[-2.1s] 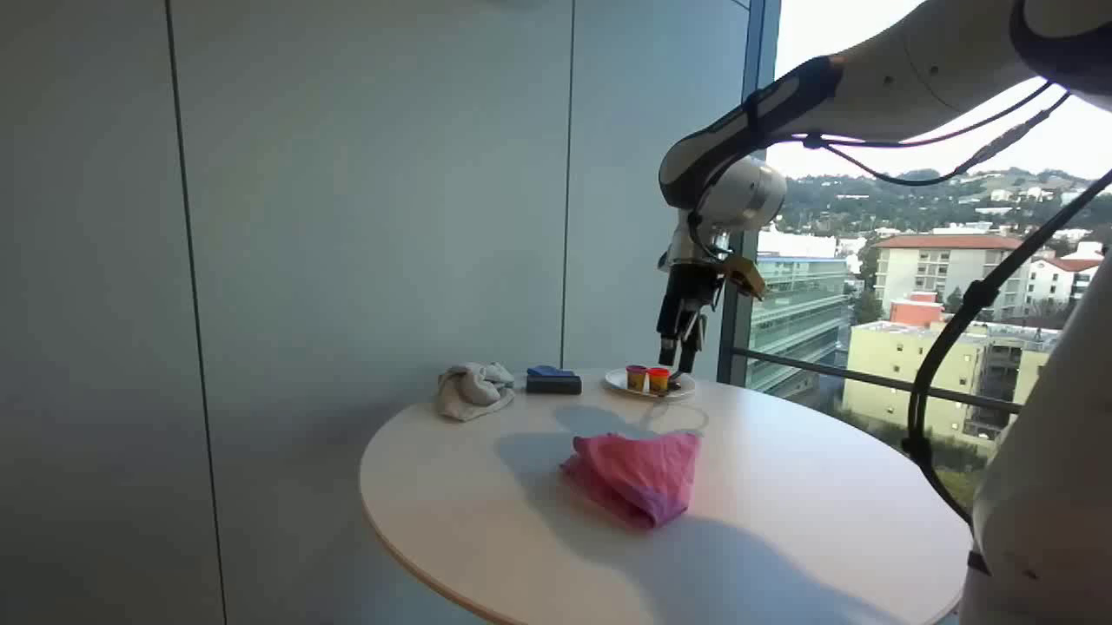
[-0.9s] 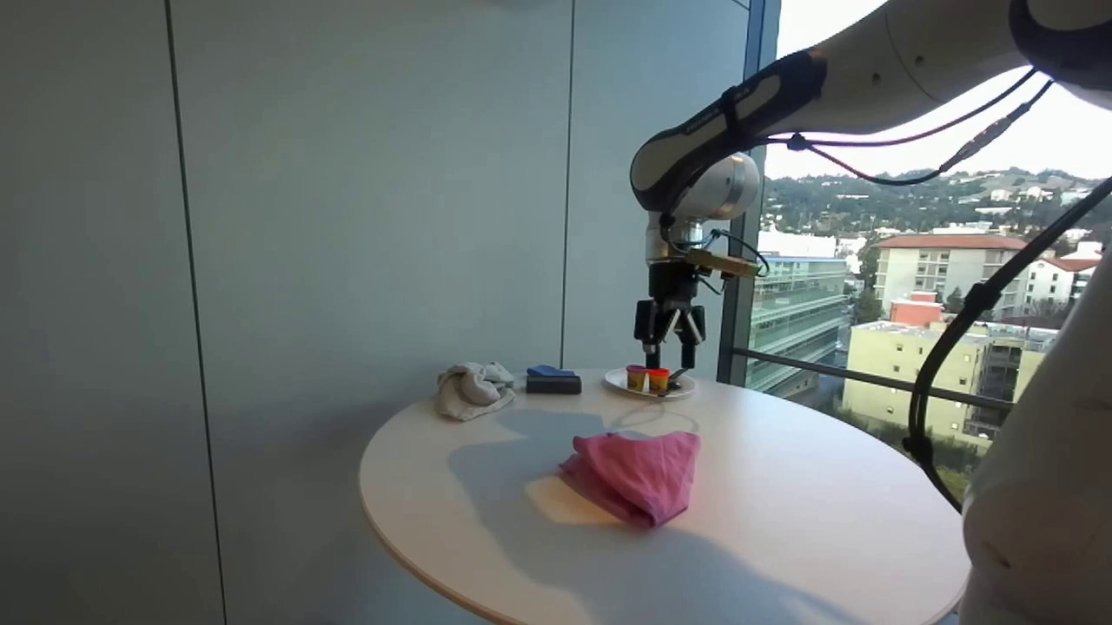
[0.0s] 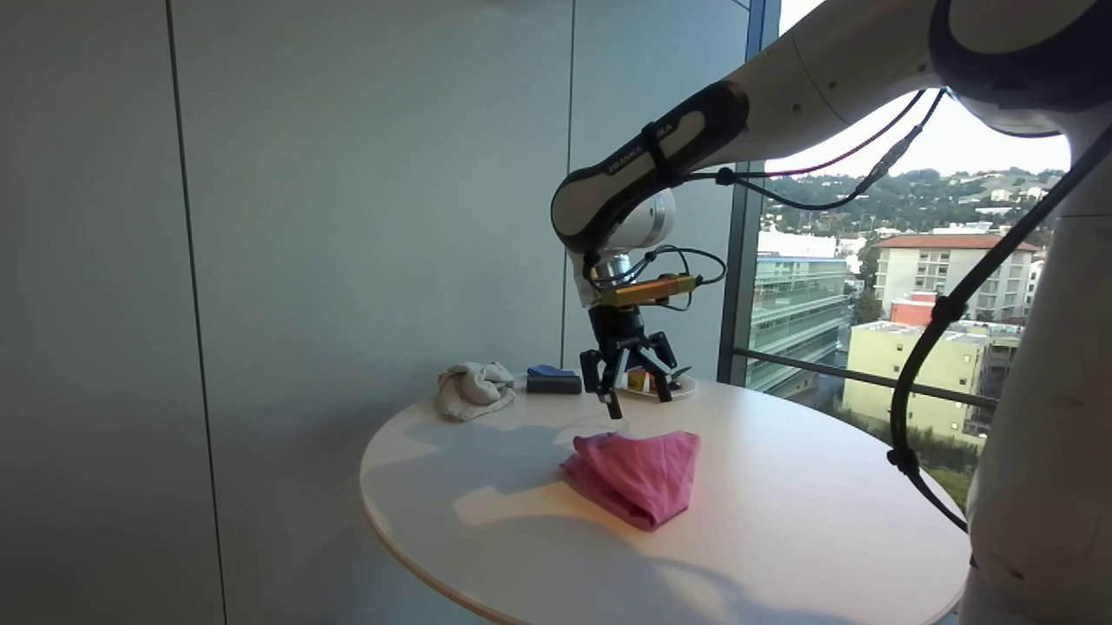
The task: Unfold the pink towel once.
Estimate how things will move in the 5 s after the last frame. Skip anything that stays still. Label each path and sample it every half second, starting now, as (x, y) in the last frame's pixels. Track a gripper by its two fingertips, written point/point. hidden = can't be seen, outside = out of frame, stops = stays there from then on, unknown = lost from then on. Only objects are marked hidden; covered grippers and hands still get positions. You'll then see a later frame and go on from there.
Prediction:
pink towel: (636, 476) (636, 476) (634, 477) (632, 479) (640, 468) (662, 409) (658, 374) (618, 411) (601, 432) stops
gripper: (666, 401)/(621, 418) (637, 421)/(591, 427) (634, 441)/(594, 444) (624, 451)/(609, 452) (630, 444)/(625, 445) (664, 369)/(660, 371) (653, 330)/(649, 332) (623, 357)/(618, 362) (598, 357)/(588, 376) (606, 386)/(601, 407) (614, 395)/(606, 418)

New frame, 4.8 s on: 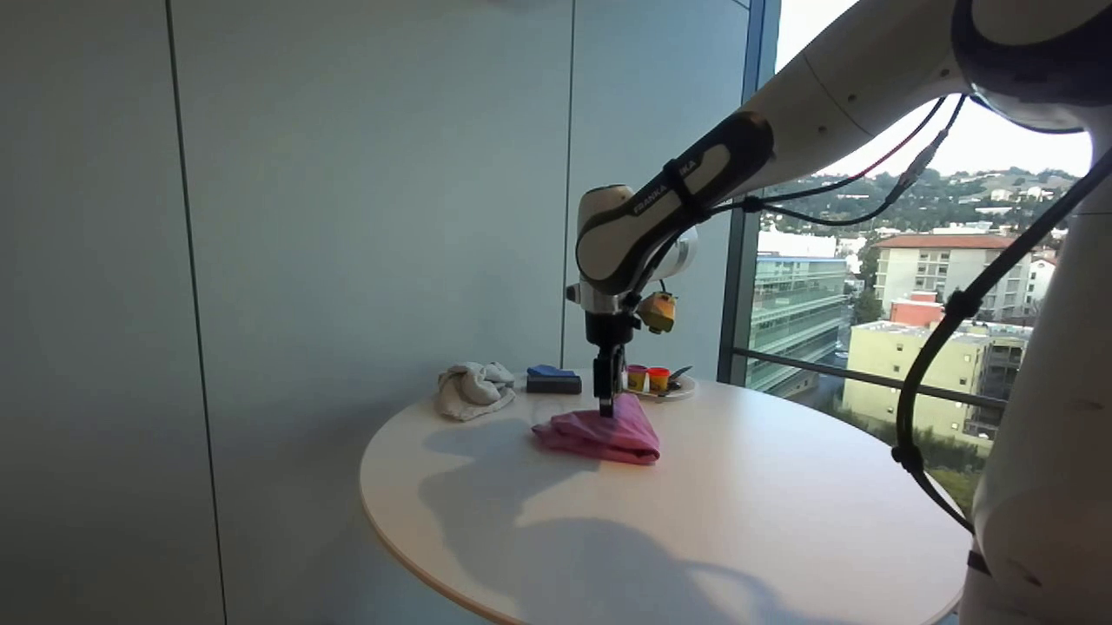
pink towel: (601, 432) (601, 432) (601, 432) (602, 432) (603, 432) (604, 431) (606, 428) (614, 427) (641, 433) (664, 446) (678, 455)
gripper: (616, 392)/(609, 415) (605, 394)/(597, 417) (594, 396)/(585, 418) (580, 401)/(571, 423) (577, 407)/(569, 429) (576, 418)/(571, 430) (574, 415)/(574, 416) (619, 376)/(618, 378) (696, 373)/(695, 376) (753, 409)/(750, 412) (742, 415)/(720, 433)

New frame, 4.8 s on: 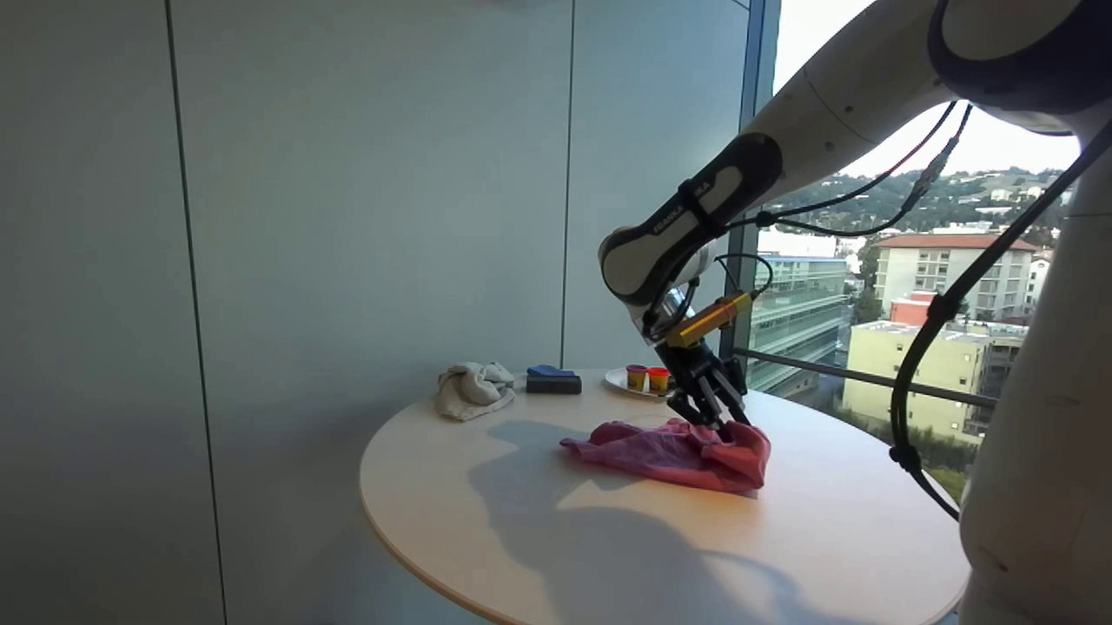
gripper: (747, 428)/(732, 439) (713, 384)/(680, 409) (647, 368)/(613, 384) (620, 397)/(592, 403) (641, 402)/(620, 405) (628, 417)/(611, 427) (631, 427)/(613, 437) (632, 437)/(612, 444) stops

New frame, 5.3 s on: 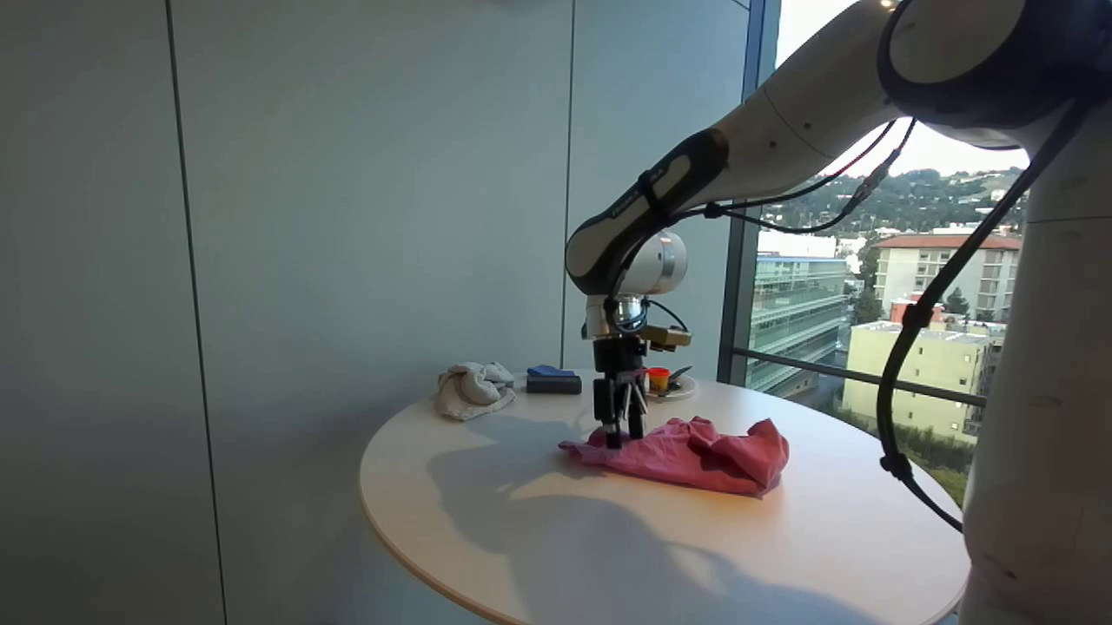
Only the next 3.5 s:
gripper: (637, 438)/(618, 449) (638, 448)/(622, 457) (634, 455)/(629, 458) (635, 453)/(633, 454) (662, 396)/(660, 397) (682, 341)/(681, 343) (658, 364)/(651, 373) (655, 385)/(635, 403)

